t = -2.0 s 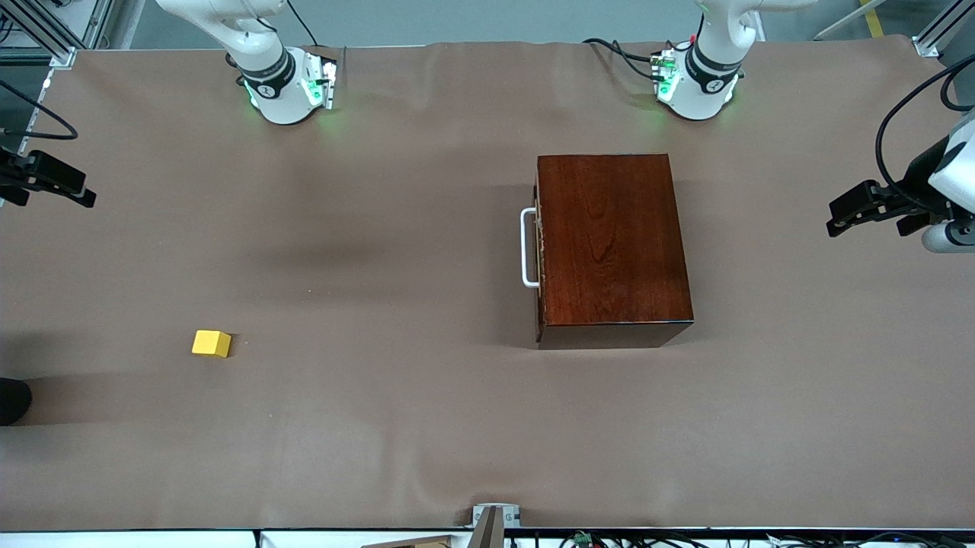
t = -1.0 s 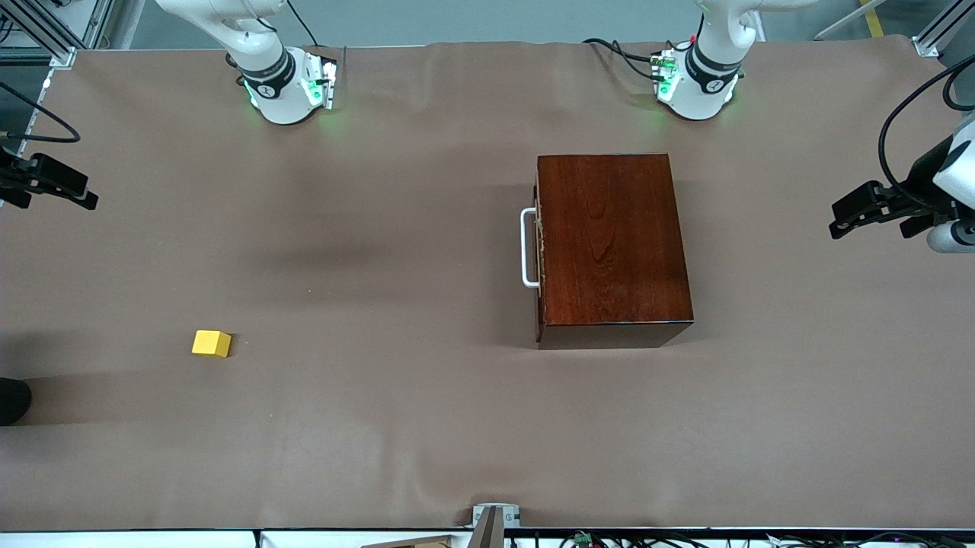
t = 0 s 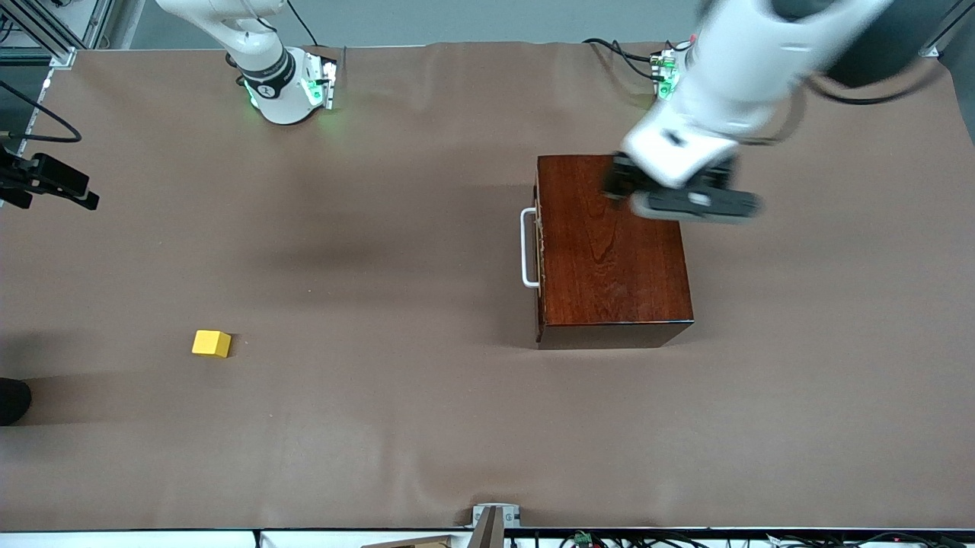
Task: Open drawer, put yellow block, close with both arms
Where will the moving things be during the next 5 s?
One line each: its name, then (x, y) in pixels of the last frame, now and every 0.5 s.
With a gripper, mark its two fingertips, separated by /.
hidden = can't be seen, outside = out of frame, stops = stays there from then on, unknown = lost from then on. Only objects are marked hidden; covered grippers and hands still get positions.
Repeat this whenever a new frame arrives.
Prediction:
wooden drawer with white handle: (597, 250) (597, 250) (597, 250) (597, 250) (597, 250) (593, 250) (576, 251) (558, 251) (541, 251) (530, 253) (527, 253)
robot's left gripper: (609, 204)/(671, 208) (478, 184)/(532, 184) (469, 208)/(515, 205) (482, 238)/(525, 234) (490, 250)/(532, 245) (483, 250)/(523, 243) (454, 252)/(496, 246) (439, 251)/(481, 247) (422, 247)/(464, 245) (413, 248)/(456, 247) (408, 252)/(450, 251)
robot's right gripper: (33, 203)/(95, 204) (34, 203)/(96, 204) (34, 203)/(96, 204) (33, 203)/(95, 204) (30, 221)/(93, 222) (96, 299)/(154, 297) (130, 312)/(182, 310) (152, 328)/(200, 328) (167, 337)/(211, 339) (184, 342)/(225, 344) (190, 341)/(230, 344)

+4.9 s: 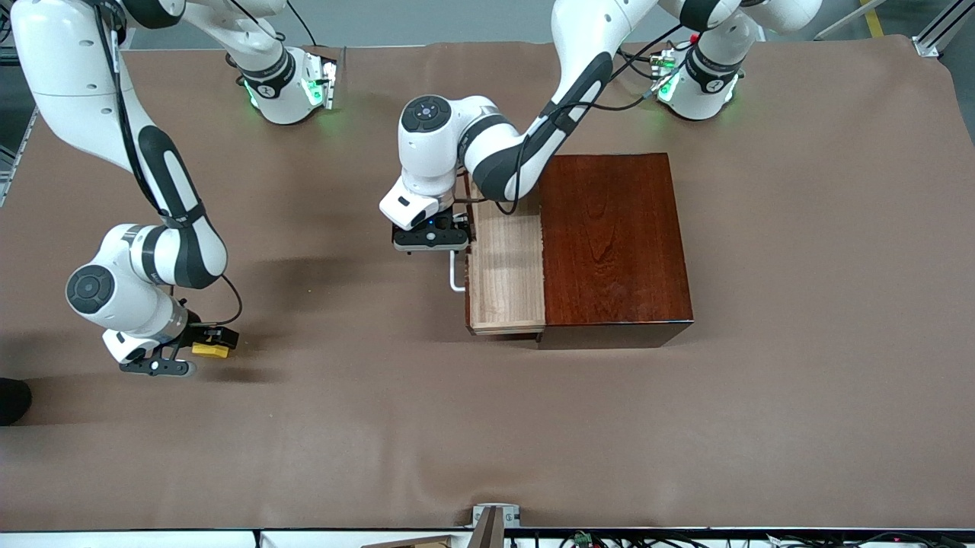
yellow block: (212, 344) (212, 344) (206, 347) (200, 350) (210, 351) (227, 349) (277, 334) (344, 309) (434, 268) (486, 248) (502, 257)
robot's left gripper: (410, 251)/(452, 250) (407, 252)/(450, 251) (392, 245)/(435, 247) (395, 243)/(439, 243) (459, 246)/(512, 235) (665, 240)/(728, 226) (806, 235)/(870, 225) (812, 230)/(877, 226) (814, 226)/(880, 223) (809, 235)/(873, 232) (806, 242)/(870, 239)
robot's right gripper: (190, 342)/(230, 344) (198, 340)/(228, 342) (195, 351)/(220, 351) (187, 347)/(214, 343) (190, 350)/(217, 345) (213, 349)/(240, 340) (252, 340)/(276, 323) (319, 327)/(335, 300) (434, 276)/(437, 249) (486, 256)/(484, 231) (497, 267)/(496, 243)

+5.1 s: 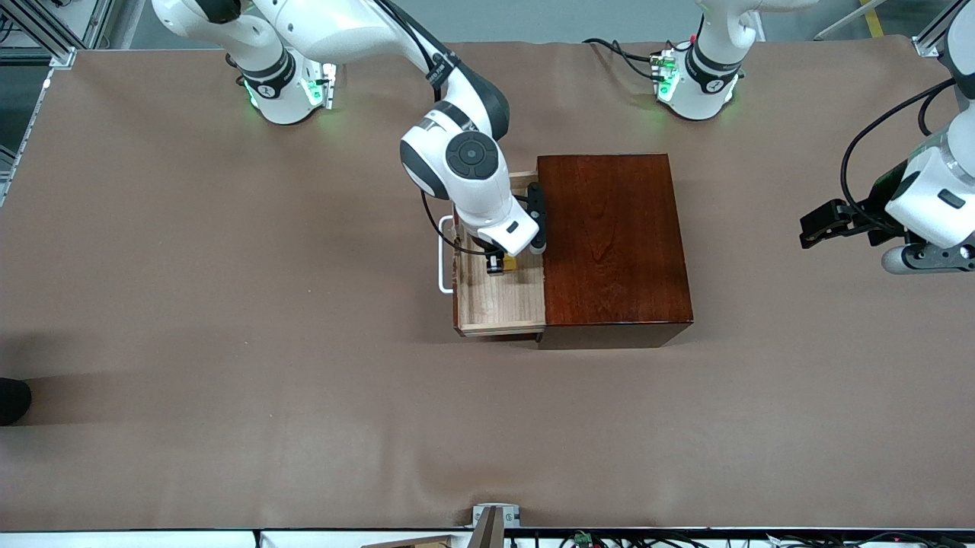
robot's left gripper: (805, 243)/(869, 240) (806, 245)/(870, 242) (816, 244)/(880, 240) (815, 243)/(879, 239) (753, 230)/(816, 236) (587, 159)/(635, 198) (454, 169)/(477, 216) (422, 199)/(431, 241) (427, 215)/(428, 253) (445, 237)/(445, 275) (454, 231)/(454, 269)
robot's right gripper: (499, 267)/(497, 244) (505, 270)/(503, 235) (508, 273)/(506, 232) (451, 283)/(459, 237) (305, 313)/(336, 267) (169, 319)/(218, 282) (103, 256)/(162, 233) (95, 207)/(155, 193) (55, 192)/(118, 182) (46, 190)/(110, 181) (67, 189)/(129, 182)

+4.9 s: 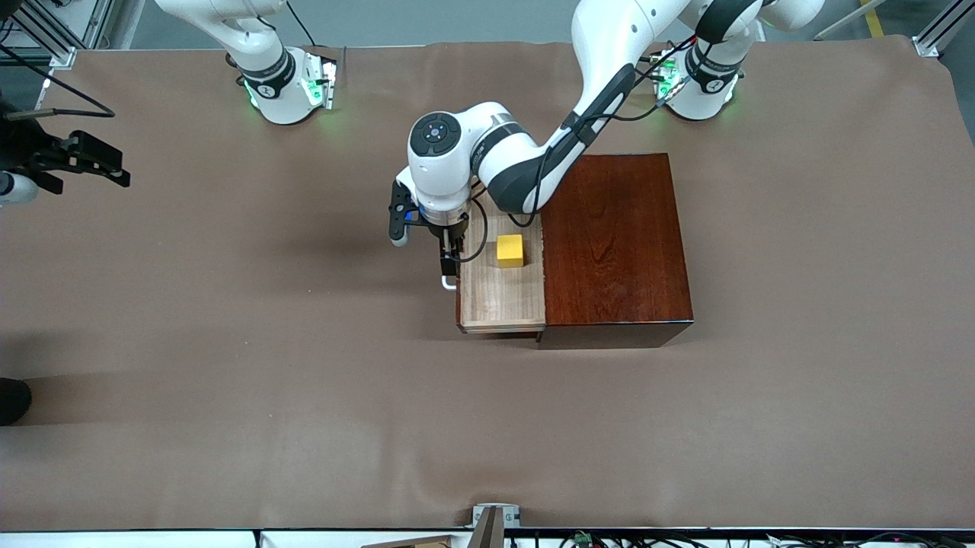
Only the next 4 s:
yellow block: (510, 251) (533, 251) hidden hidden hidden hidden hidden hidden hidden
wooden drawer with white handle: (519, 253) (545, 253) (582, 251) (597, 250) stops
robot's left gripper: (451, 231)/(451, 270) (475, 231)/(476, 271) (525, 232)/(525, 273) (535, 234)/(534, 275) (494, 221)/(505, 255) (507, 206)/(556, 225) (670, 226)/(735, 224) (788, 219)/(853, 209) (830, 217)/(896, 216)
robot's right gripper: (65, 188)/(127, 181) (64, 191)/(126, 185) (64, 203)/(126, 197) (64, 204)/(124, 198) (60, 203)/(121, 198) stops

